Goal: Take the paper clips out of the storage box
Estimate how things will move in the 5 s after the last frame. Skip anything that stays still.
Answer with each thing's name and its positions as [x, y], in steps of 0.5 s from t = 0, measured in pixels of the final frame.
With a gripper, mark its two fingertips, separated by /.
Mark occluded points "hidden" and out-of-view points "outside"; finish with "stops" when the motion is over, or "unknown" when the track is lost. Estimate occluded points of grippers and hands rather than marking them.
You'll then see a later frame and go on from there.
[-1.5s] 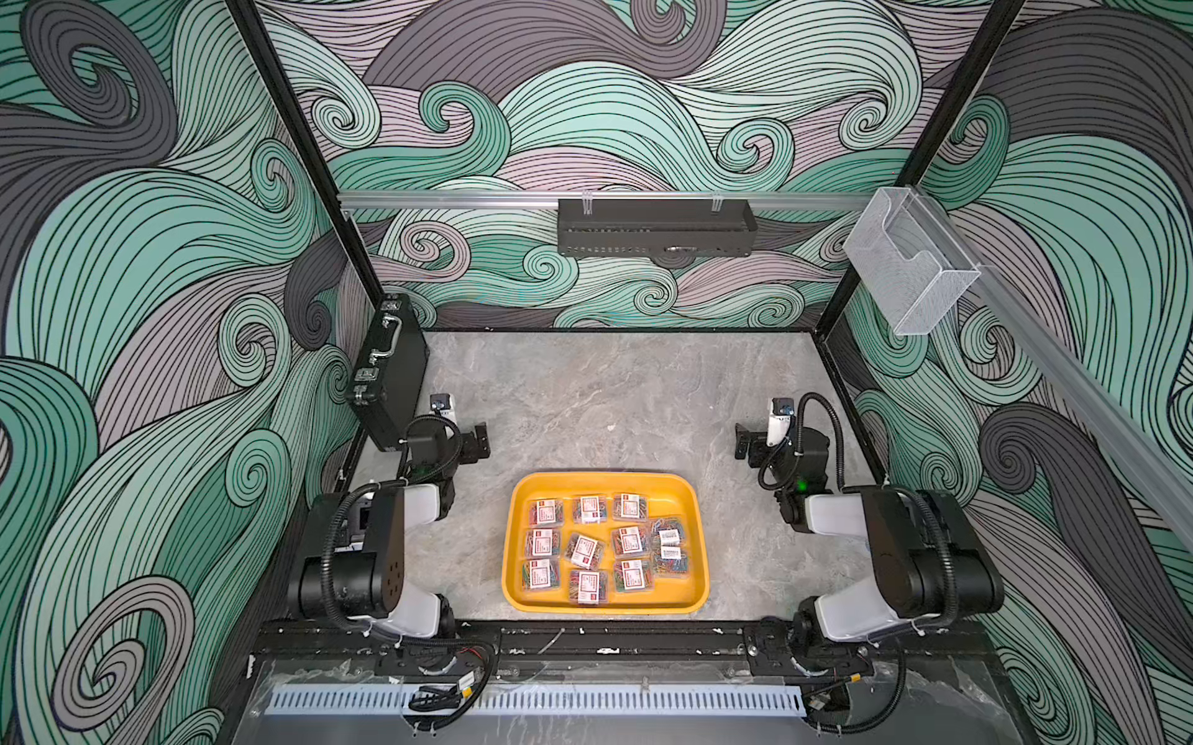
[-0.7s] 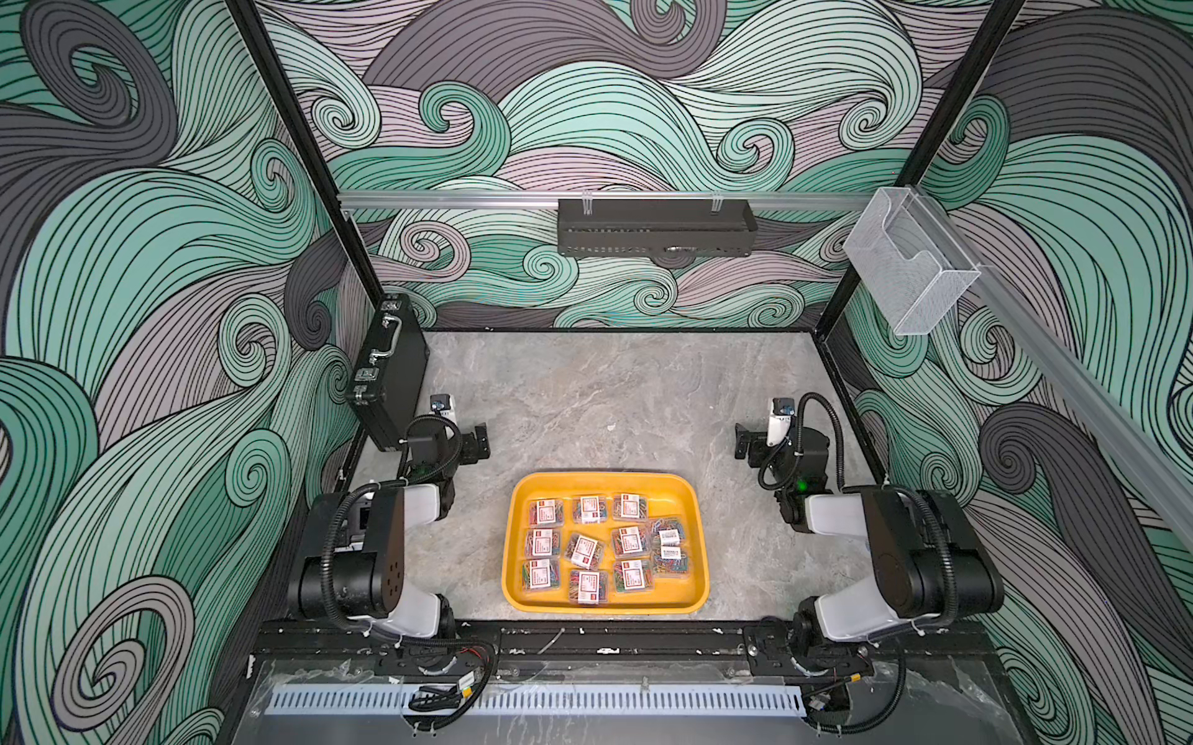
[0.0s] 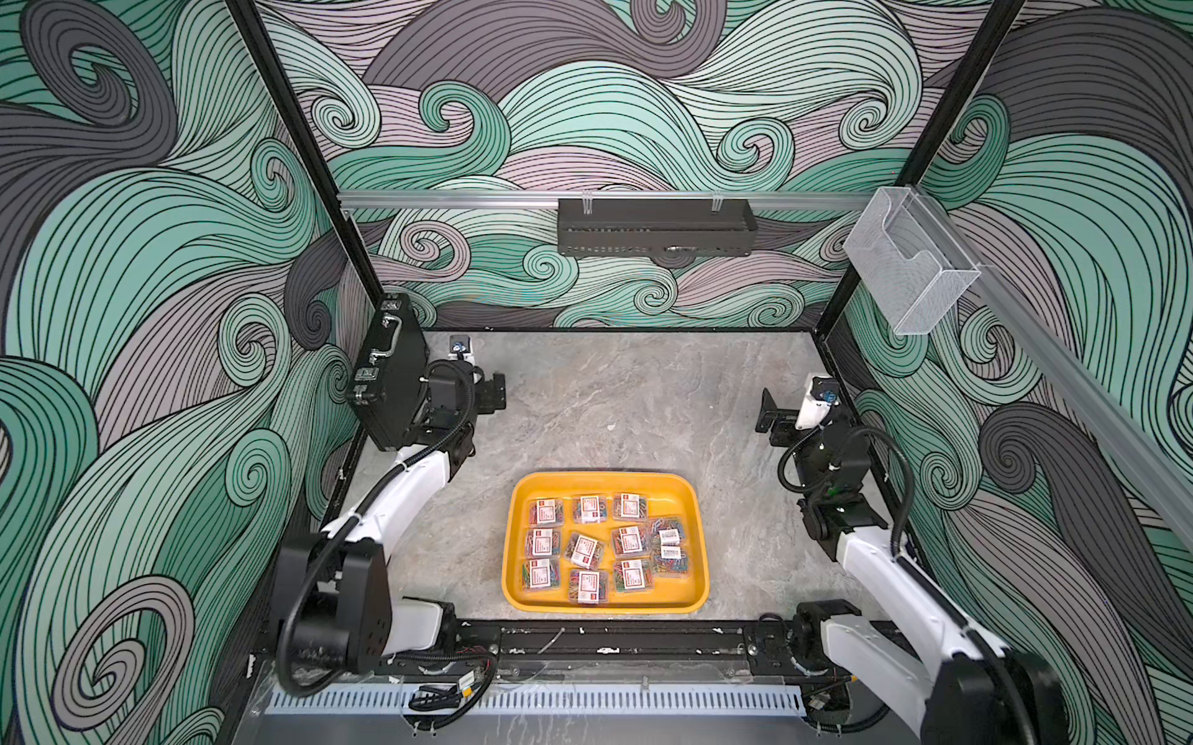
robot's left gripper: [446, 377]/[494, 375] [457, 378]/[508, 373] [465, 424]/[514, 413] [461, 429]/[510, 417] [460, 430]/[510, 419] [458, 431]/[508, 419] [458, 433]/[507, 421] [457, 434]/[507, 422] [457, 435]/[507, 423] [465, 431]/[510, 421] [491, 427]/[529, 424]
robot's right gripper: [765, 391]/[817, 394] [734, 388]/[787, 383] [652, 470]/[692, 455] [616, 527]/[648, 505] [619, 524]/[645, 498] [621, 521]/[643, 493] [621, 519]/[641, 492] [620, 515]/[639, 500] [622, 521]/[644, 505] [627, 511]/[648, 496] [626, 476]/[650, 462]

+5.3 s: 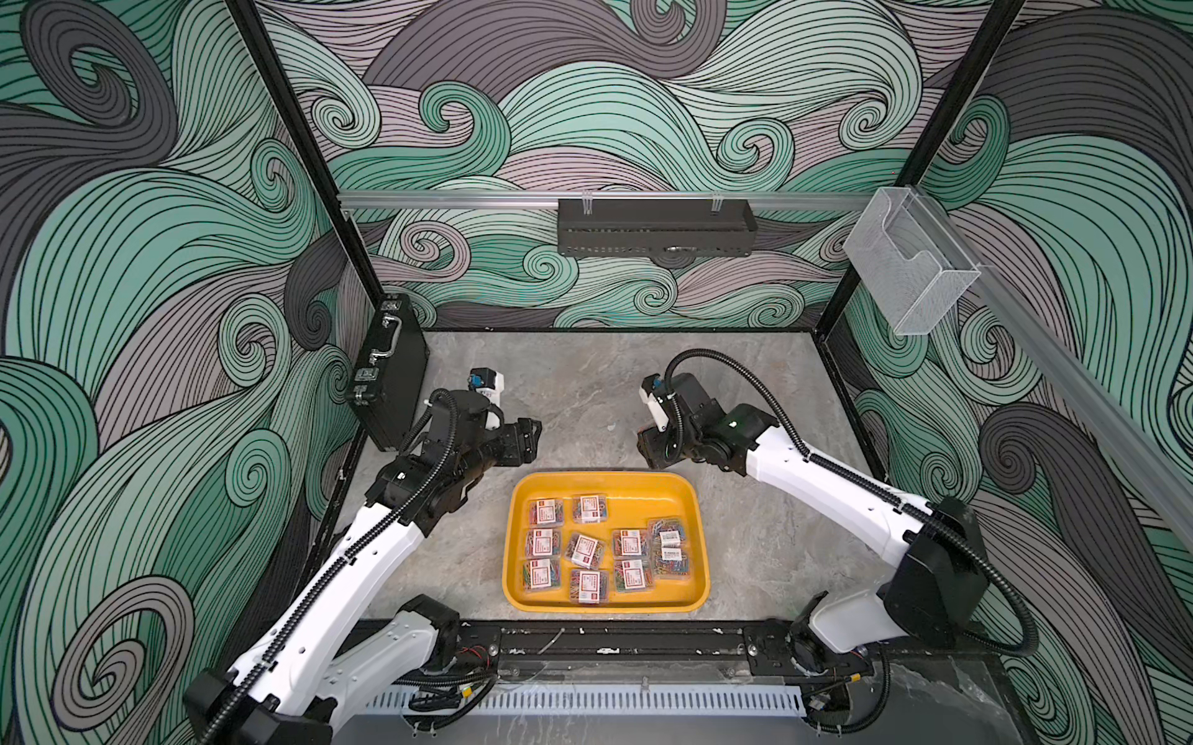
robot's left gripper: [503, 427]/[540, 426] [520, 430]/[557, 432] [521, 435]/[559, 438] [521, 438]/[558, 442] [519, 444]/[557, 448] [519, 446]/[557, 450] [525, 452]/[562, 455] [526, 461]/[563, 463] [524, 456]/[562, 457] stops
robot's right gripper: [640, 447]/[665, 437] [653, 411]/[678, 406] [653, 392]/[676, 391] [658, 392]/[680, 393] [656, 389]/[680, 390] [660, 389]/[686, 390] [659, 396]/[687, 391] [628, 461]/[652, 446] [622, 518]/[643, 498] [622, 552]/[638, 526] [622, 551]/[638, 524]

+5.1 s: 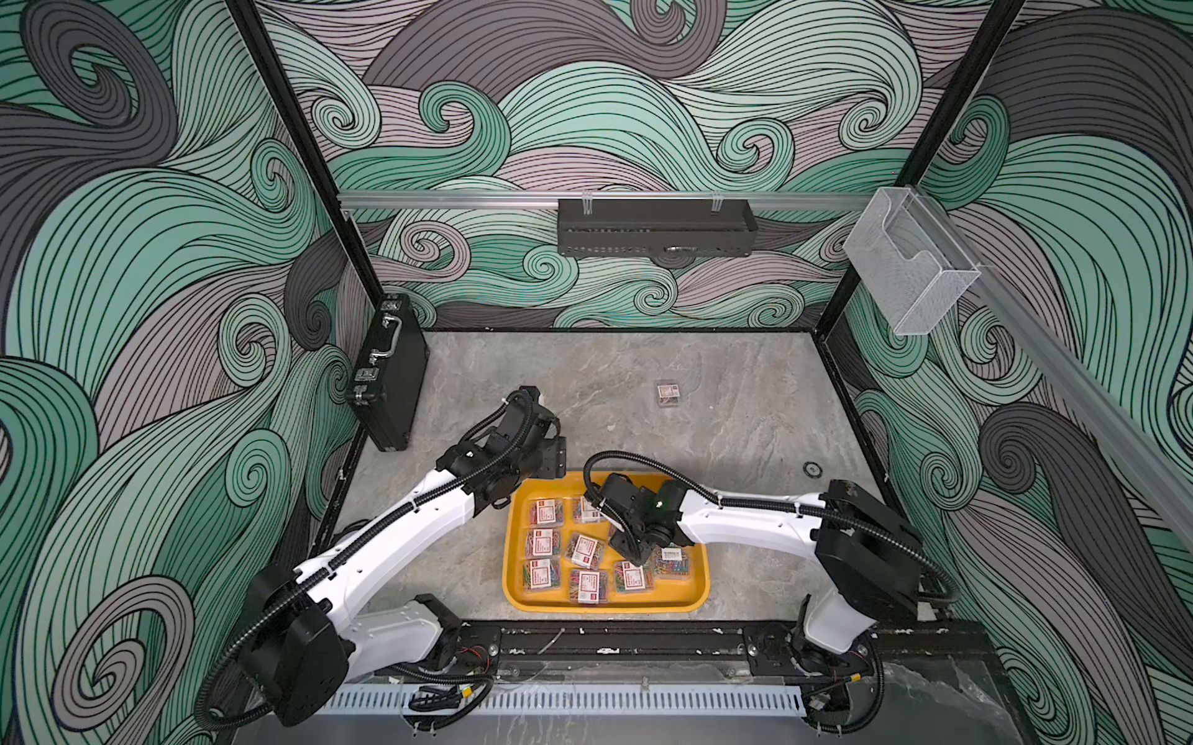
robot's left gripper: [526, 449]/[563, 450] [524, 446]/[562, 447] [522, 445]/[560, 446] [521, 446]/[559, 446] [521, 446]/[559, 447] [523, 447]/[561, 448] [550, 452]/[586, 461] [575, 457]/[608, 475] [574, 457]/[607, 475] [566, 459]/[600, 475] [556, 458]/[591, 471]
robot's right gripper: [623, 546]/[640, 520] [618, 531]/[642, 505] [616, 527]/[638, 504] [616, 525]/[636, 507] [618, 525]/[636, 509] [618, 512]/[636, 496] [627, 487]/[647, 475] [652, 447]/[673, 439] [675, 422]/[697, 417] [687, 403]/[709, 400] [688, 394]/[709, 392]

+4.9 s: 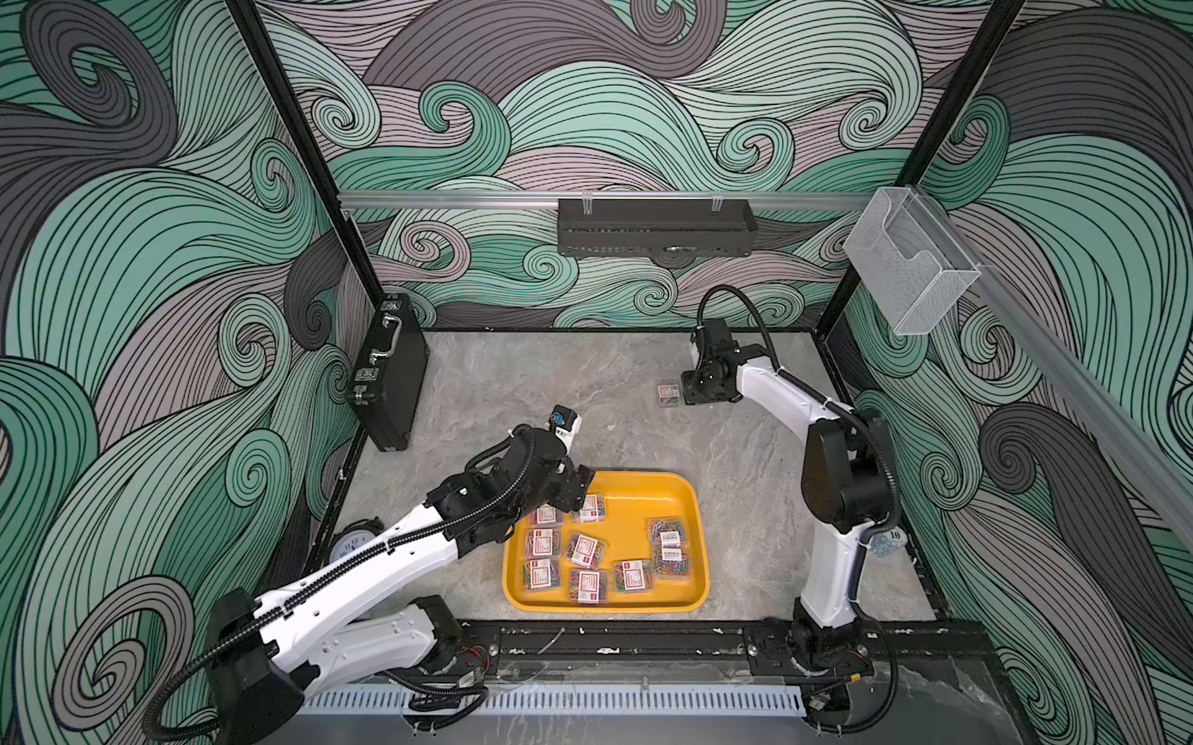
robot's left gripper: [559, 458]/[593, 472] [548, 462]/[584, 474] [548, 460]/[583, 472] [548, 459]/[584, 471] [547, 459]/[583, 472] [548, 460]/[583, 472] [547, 460]/[583, 472] [548, 462]/[584, 474] [544, 462]/[580, 474] [540, 462]/[576, 472] [539, 485]/[575, 490]

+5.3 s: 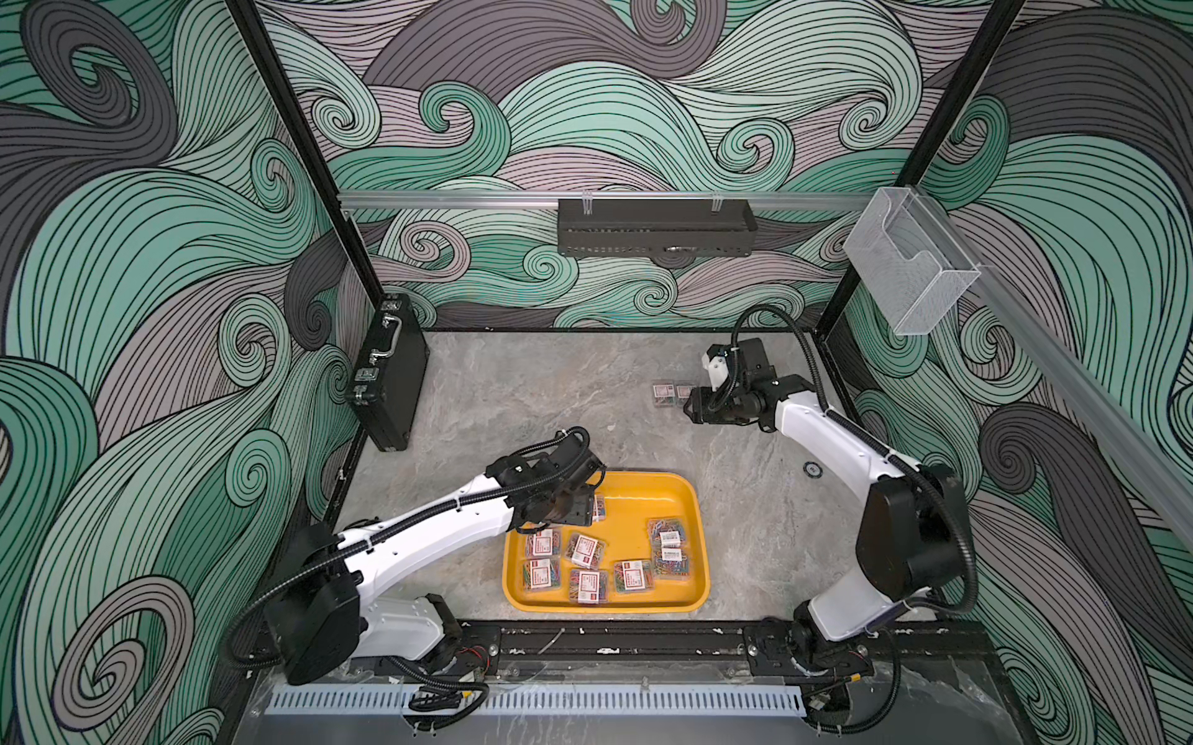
robot's left gripper: [553, 504]/[588, 507] [570, 516]/[604, 519] [576, 498]/[610, 508] [572, 495]/[603, 512] [572, 496]/[600, 514] [578, 497]/[601, 511] [582, 503]/[608, 514] [572, 512]/[601, 522] [597, 534]/[624, 546] [589, 507]/[618, 522] [591, 505]/[618, 521]
robot's right gripper: [685, 409]/[707, 410] [689, 423]/[713, 423] [693, 432]/[718, 432] [696, 432]/[722, 432] [701, 430]/[728, 430] [707, 434]/[735, 434] stops

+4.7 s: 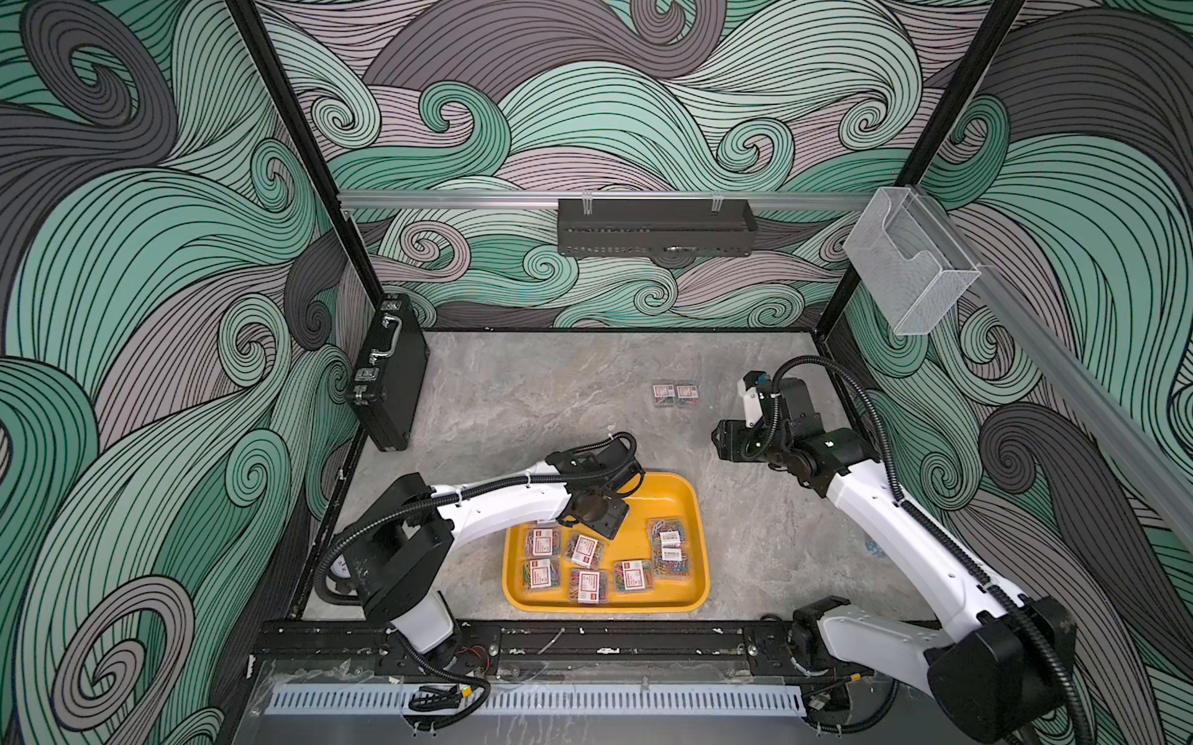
robot's left gripper: [586, 506]/[615, 522] [598, 505]/[624, 521] [604, 512]/[623, 521] [604, 519]/[627, 522] [593, 498]/[620, 501] [543, 447]/[570, 446] [530, 454]/[558, 454] [527, 458]/[555, 458] stops
robot's right gripper: [713, 436]/[743, 437] [711, 438]/[741, 438] [710, 438]/[741, 438] [709, 437]/[739, 438] [683, 458]/[711, 456] [643, 497]/[672, 494] [602, 519]/[635, 515] [597, 524]/[630, 519] [581, 525]/[611, 516] [597, 526]/[625, 514] [590, 514]/[617, 501]

